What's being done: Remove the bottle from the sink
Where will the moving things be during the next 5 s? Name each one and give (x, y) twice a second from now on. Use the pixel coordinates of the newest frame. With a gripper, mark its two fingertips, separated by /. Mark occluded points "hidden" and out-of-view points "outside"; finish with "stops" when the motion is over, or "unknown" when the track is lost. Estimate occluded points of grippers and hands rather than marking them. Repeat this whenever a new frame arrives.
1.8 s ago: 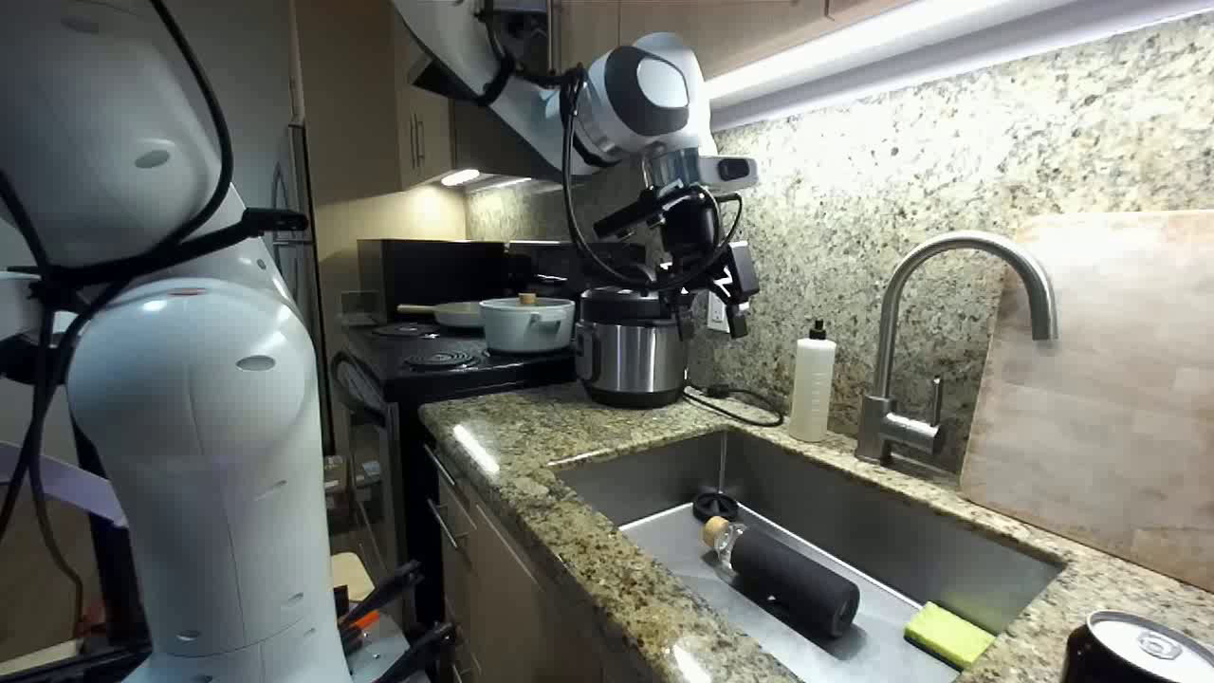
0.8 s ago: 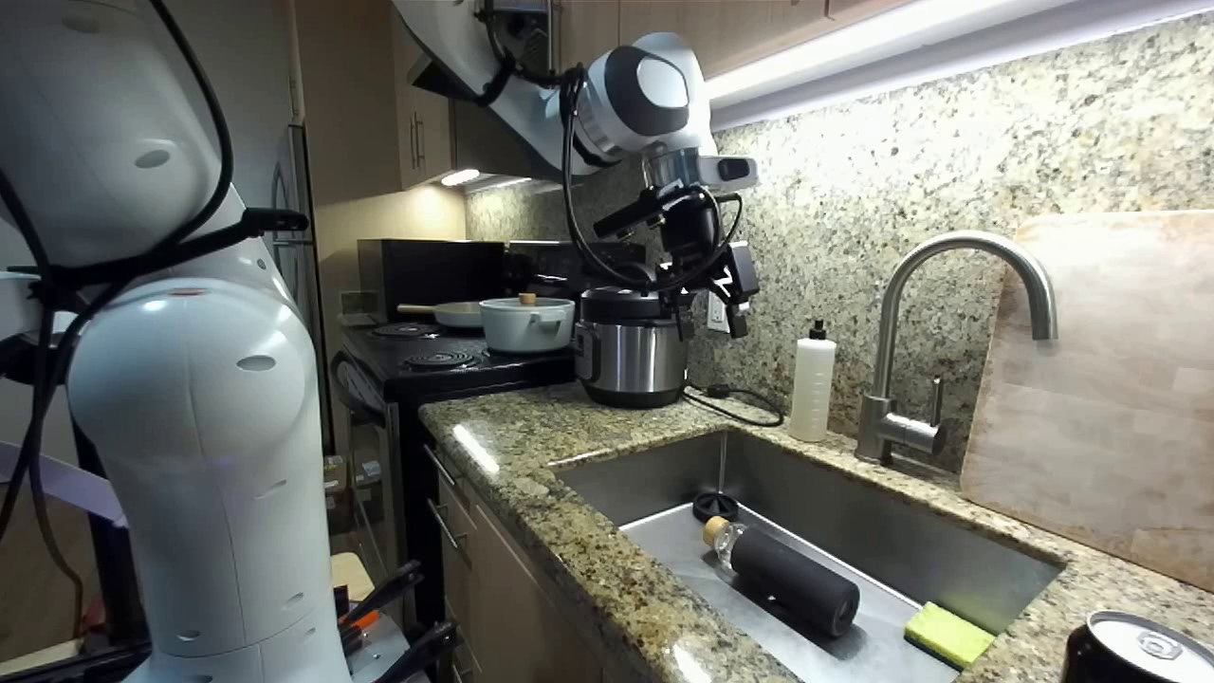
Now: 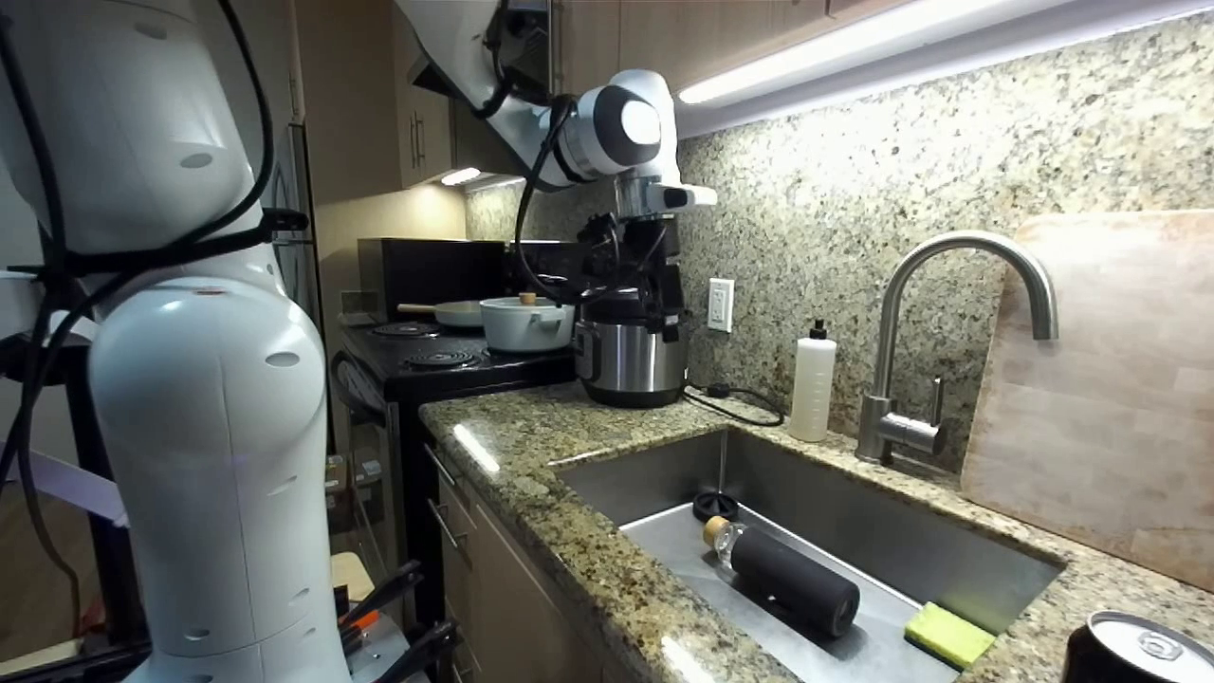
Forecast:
gripper: (672, 342)/(657, 335) (668, 372)/(672, 355) (699, 392)/(716, 369) (729, 396)/(760, 371) (753, 413)/(798, 389) (784, 433)/(841, 413) (745, 452)/(804, 442) (758, 466)/(818, 456) (749, 469)/(797, 454) (759, 493)/(799, 479) (750, 531)/(789, 517)

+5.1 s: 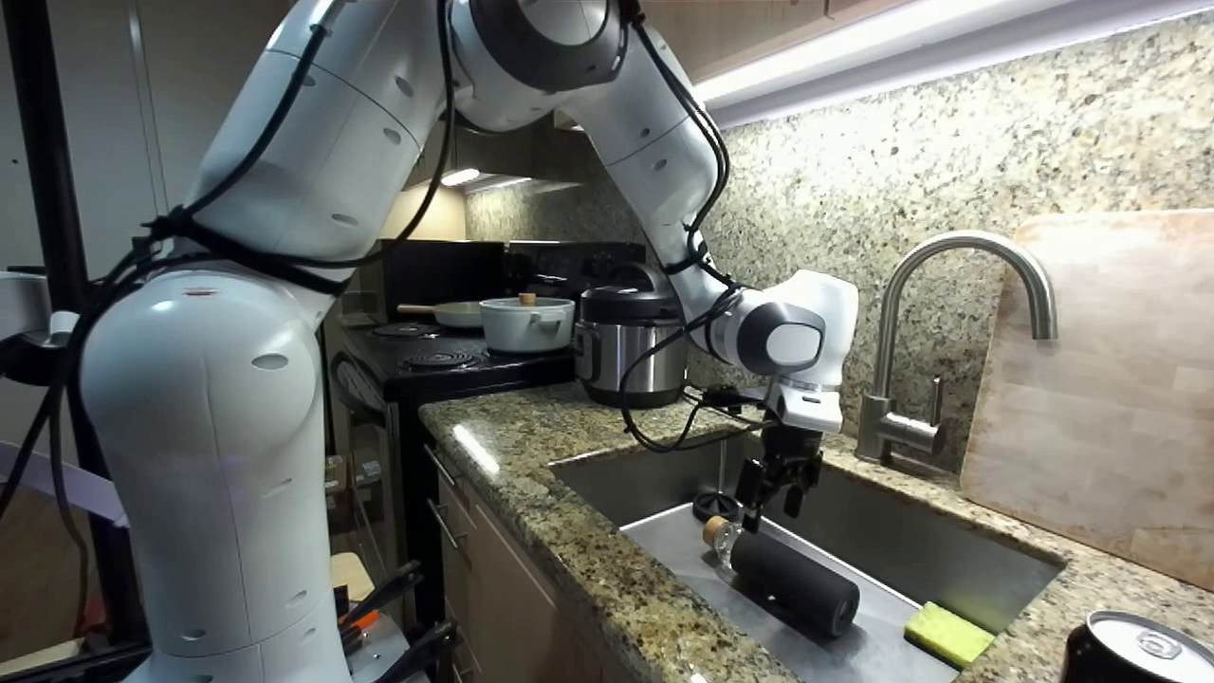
black-sleeved bottle with wooden cap: (783, 577) (783, 577) (782, 577) (776, 581) (779, 580) (783, 579) (783, 575) (772, 565) (763, 548) (762, 523) (771, 504)
gripper: (750, 531)/(788, 518) (760, 516)/(798, 503) (764, 540)/(803, 532) (751, 566)/(788, 566) (747, 593)/(777, 594) (749, 592)/(779, 593) (753, 587)/(785, 584) (740, 576)/(773, 572) (732, 562)/(766, 557) (723, 531)/(759, 527) (726, 511)/(765, 507)

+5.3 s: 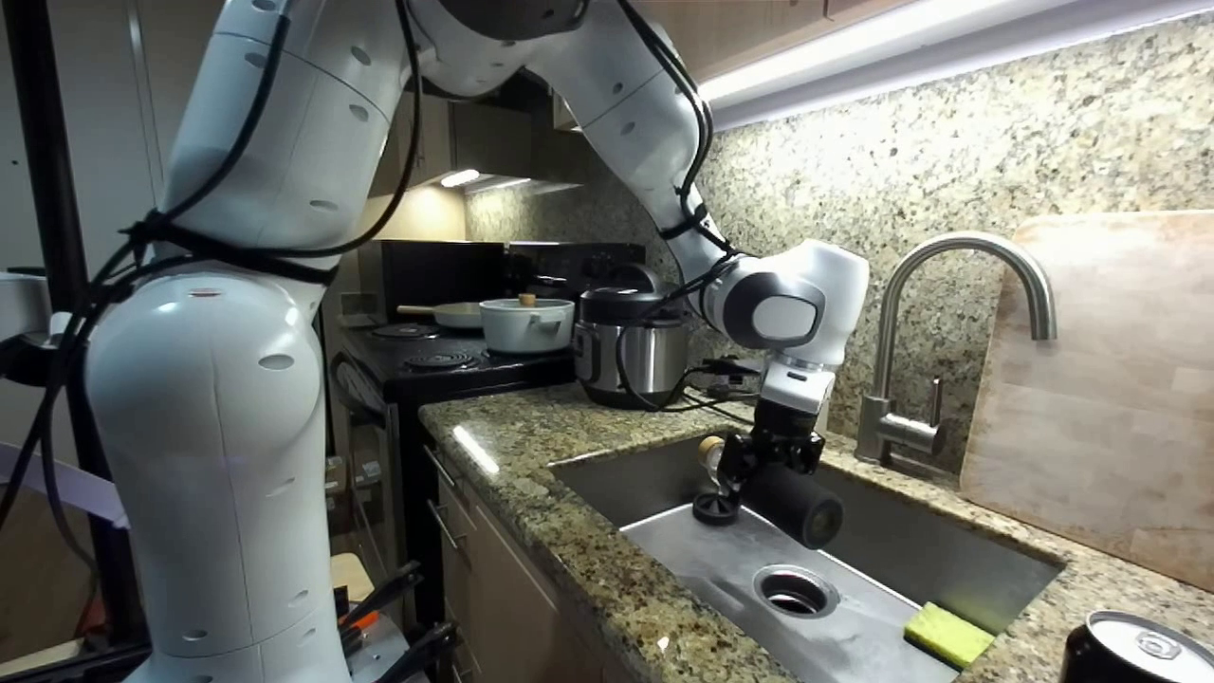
black-sleeved bottle with wooden cap: (776, 493) (820, 499) (874, 497) (924, 444) (1009, 411) (1096, 380) (1159, 370) (1191, 370) (1204, 379) hidden hidden
gripper: (736, 504)/(777, 500) (767, 505)/(816, 504) (809, 503)/(868, 505) (852, 451)/(912, 452) (928, 415)/(999, 415) (1003, 388)/(1086, 382) (1085, 396)/(1186, 390) (1172, 432)/outside outside outside outside

